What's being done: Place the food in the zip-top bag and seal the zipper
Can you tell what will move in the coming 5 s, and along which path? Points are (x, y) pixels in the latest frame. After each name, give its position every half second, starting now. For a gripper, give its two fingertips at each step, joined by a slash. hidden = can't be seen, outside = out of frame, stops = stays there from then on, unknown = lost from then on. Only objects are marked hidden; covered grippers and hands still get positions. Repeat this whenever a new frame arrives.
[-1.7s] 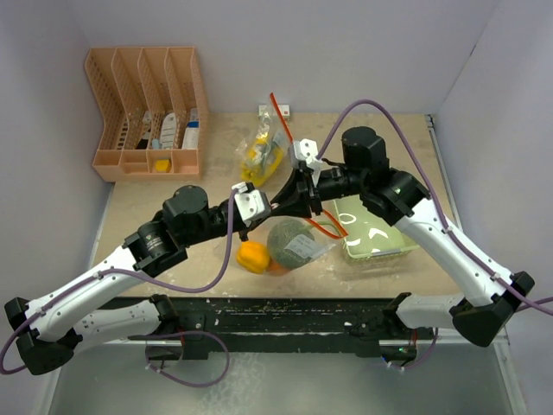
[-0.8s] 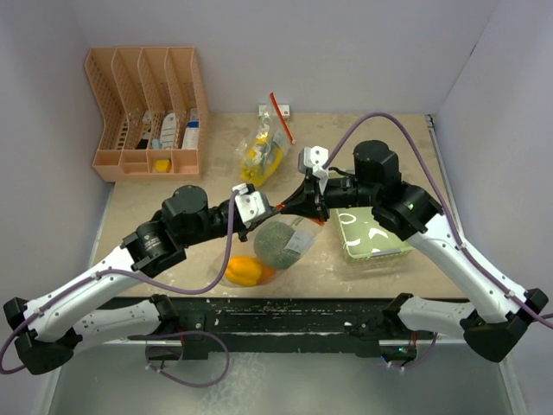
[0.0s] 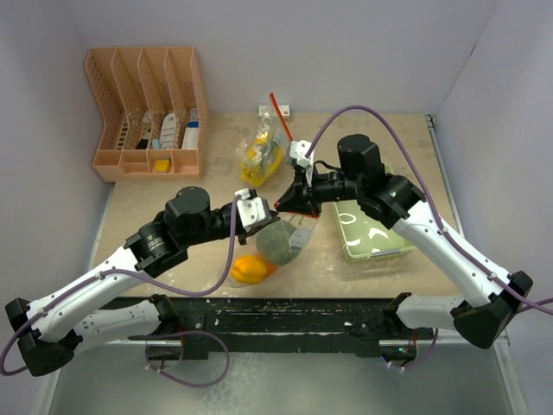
clear zip-top bag with red zipper: (271, 246) (275, 242) (279, 240) (271, 239) (261, 239) (267, 237) (272, 234) (270, 234) (265, 235) (286, 230) (288, 226)
green melon: (278, 242) (280, 242) (281, 242) (275, 242) (267, 241) (274, 237) (281, 234) (279, 234) (273, 235) (292, 232) (295, 227)
yellow bell pepper: (248, 269) (247, 263) (245, 255) (237, 254) (228, 254) (237, 252) (245, 249) (242, 249) (236, 252) (256, 245) (258, 239)
orange fruit: (265, 265) (266, 260) (265, 257) (257, 257) (247, 258) (257, 254) (265, 251) (263, 251) (256, 254) (278, 249) (280, 243)
robot's left gripper: (280, 215)/(281, 218) (277, 209)/(282, 223) (275, 195)/(284, 216) (283, 207)/(283, 207) (280, 207)/(280, 207) (279, 206)/(279, 206) (279, 204)/(279, 204) (281, 203)/(281, 203) (280, 201)/(280, 201) (287, 202)/(289, 207) (293, 207)/(293, 207)
robot's right gripper: (276, 205)/(276, 204) (277, 204)/(277, 203) (276, 204)/(276, 203) (277, 202)/(277, 202) (282, 201)/(282, 201) (278, 203)/(279, 197) (278, 207)/(279, 200) (279, 205)/(280, 204) (285, 198)/(285, 197) (283, 196)/(283, 195) (286, 199)/(286, 199)

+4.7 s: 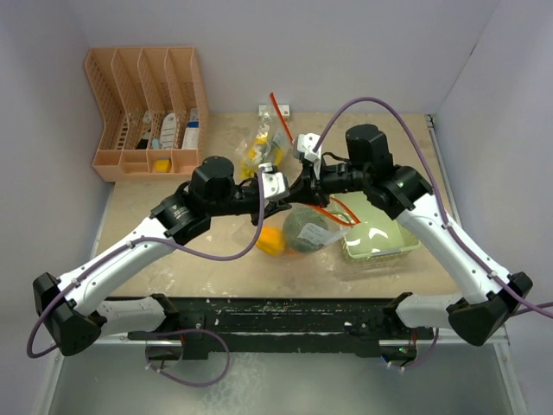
clear zip-top bag with red zipper: (299, 227) (281, 225) (267, 223) (282, 222) (291, 221) (289, 222) (290, 222) (295, 223) (296, 224) (291, 227) (285, 229)
green melon: (305, 229) (288, 226) (275, 224) (286, 224) (292, 223) (292, 222) (293, 222) stops
yellow bell pepper: (270, 240) (251, 237) (236, 235) (247, 231) (255, 229) (256, 232) (257, 232) (260, 224) (262, 225) (263, 240) (262, 249)
orange fruit: (292, 245) (272, 242) (256, 240) (268, 238) (275, 236) (276, 237) (277, 237) (278, 236) (279, 237) (282, 243) (282, 246)
robot's left gripper: (291, 203)/(292, 205) (291, 202)/(291, 202) (282, 189)/(282, 189) (286, 182)/(289, 217) (288, 178)/(290, 215) (296, 192)/(296, 201) (296, 195)/(296, 201) (289, 189)/(289, 189) (294, 192)/(294, 200) (295, 202)/(295, 203) (295, 198)/(295, 198)
robot's right gripper: (284, 198)/(284, 197) (288, 197)/(288, 196) (289, 191)/(290, 191) (289, 188)/(289, 187) (287, 194)/(287, 194) (288, 195)/(288, 194) (289, 192)/(290, 191) (296, 191)/(296, 191) (292, 194)/(292, 193) (292, 192)/(292, 191) (294, 189)/(295, 189)

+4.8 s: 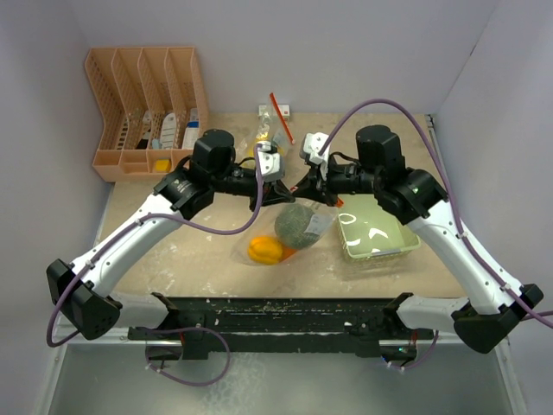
clear zip-top bag with red zipper: (287, 229) (282, 228) (277, 227) (283, 227) (288, 225) (282, 225) (278, 227) (278, 232) (278, 235) stops
green melon: (296, 226) (290, 227) (284, 227) (291, 226) (296, 224) (289, 225) (286, 229) (288, 233) stops
yellow bell pepper: (264, 250) (257, 248) (249, 246) (257, 247) (263, 244) (255, 245) (250, 248) (253, 252) (254, 255) stops
orange fruit: (284, 246) (276, 246) (268, 246) (276, 246) (282, 243) (273, 244) (269, 248) (271, 252) (273, 254) stops
robot's left gripper: (296, 200)/(296, 200) (295, 196)/(295, 196) (294, 195)/(294, 195) (295, 196)/(294, 206) (295, 195)/(295, 195) (290, 192)/(290, 192) (289, 196)/(289, 196) (287, 205)/(287, 205) (284, 207)/(284, 207) stops
robot's right gripper: (293, 191)/(293, 190) (297, 188)/(297, 188) (296, 186)/(296, 186) (293, 186)/(293, 186) (295, 186)/(295, 185) (296, 185)/(296, 184) (299, 187)/(302, 177) (294, 204)/(296, 188) (299, 213)/(301, 198) (291, 211)/(292, 197) (289, 208)/(288, 198)

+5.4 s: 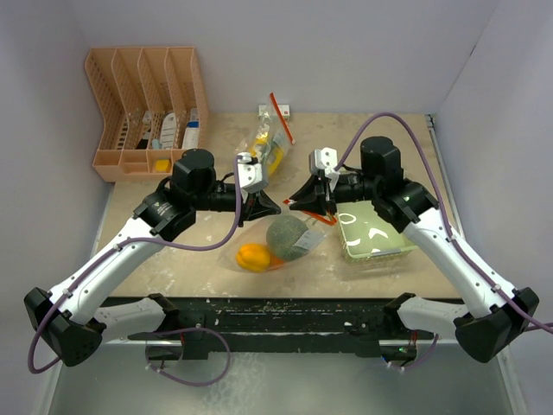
clear zip-top bag with red zipper: (278, 237) (280, 236) (283, 235) (281, 234) (281, 233) (281, 231) (282, 230) (280, 229) (279, 227) (284, 224) (292, 220)
green melon: (288, 238) (290, 237) (293, 236) (290, 236) (290, 235) (291, 233) (292, 232) (290, 231) (289, 232) (291, 228) (296, 230)
yellow bell pepper: (253, 257) (255, 256) (257, 254) (254, 255) (255, 254) (255, 252) (256, 249) (253, 248) (251, 247) (255, 239) (262, 222)
robot's left gripper: (281, 210)/(281, 210) (281, 210)/(281, 210) (280, 210)/(280, 210) (287, 186)/(290, 220) (288, 188)/(293, 220) (292, 194)/(296, 209) (298, 198)/(298, 198) (291, 198)/(291, 198) (284, 194)/(284, 194) (266, 183)/(266, 183) (258, 175)/(258, 175)
robot's right gripper: (289, 206)/(289, 200) (288, 200)/(288, 200) (299, 196)/(299, 196) (295, 195)/(295, 195) (293, 192)/(293, 191) (292, 191)/(292, 191) (292, 191)/(292, 191) (296, 192)/(296, 192) (303, 197)/(303, 196) (309, 199)/(309, 199) (319, 205)/(319, 205)

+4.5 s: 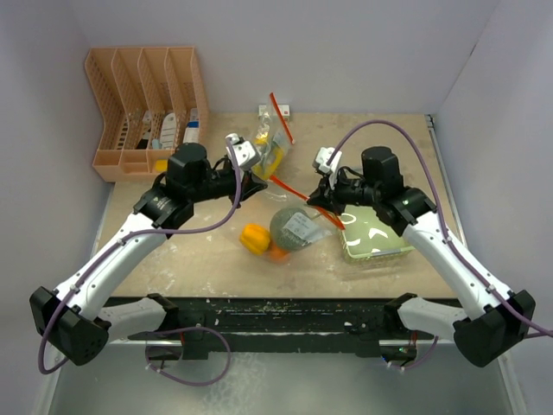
clear zip-top bag with red zipper: (284, 224) (292, 220) (293, 222) (294, 226) (294, 226) (297, 223) (301, 218) (289, 214) (276, 208) (262, 198) (261, 187)
green melon: (291, 228) (296, 230) (296, 230) (296, 229) (296, 229) (299, 224) (304, 216) (293, 211) (277, 205) (268, 196) (267, 187)
yellow bell pepper: (255, 239) (262, 222) (263, 224) (262, 229) (263, 231) (269, 228) (279, 222) (269, 223) (254, 218) (250, 221) (250, 217)
orange fruit: (277, 248) (276, 247) (279, 249) (283, 251) (284, 250) (294, 243) (307, 231) (300, 231) (287, 225) (281, 220) (280, 216)
robot's left gripper: (266, 183)/(266, 183) (257, 175)/(257, 175) (286, 144)/(287, 183) (308, 176)/(300, 214) (305, 187)/(300, 212) (302, 201)/(302, 201) (290, 194)/(290, 194) (270, 187)/(270, 187) (259, 185)/(259, 185) (259, 138)/(277, 166) (264, 125)/(284, 150)
robot's right gripper: (309, 199)/(309, 199) (319, 205)/(319, 205) (314, 208)/(314, 208) (309, 201)/(309, 201) (308, 202)/(308, 202) (308, 202)/(308, 202) (316, 198)/(317, 197) (325, 199)/(325, 199) (325, 209)/(347, 184) (326, 182)/(357, 171) (337, 174)/(370, 174)

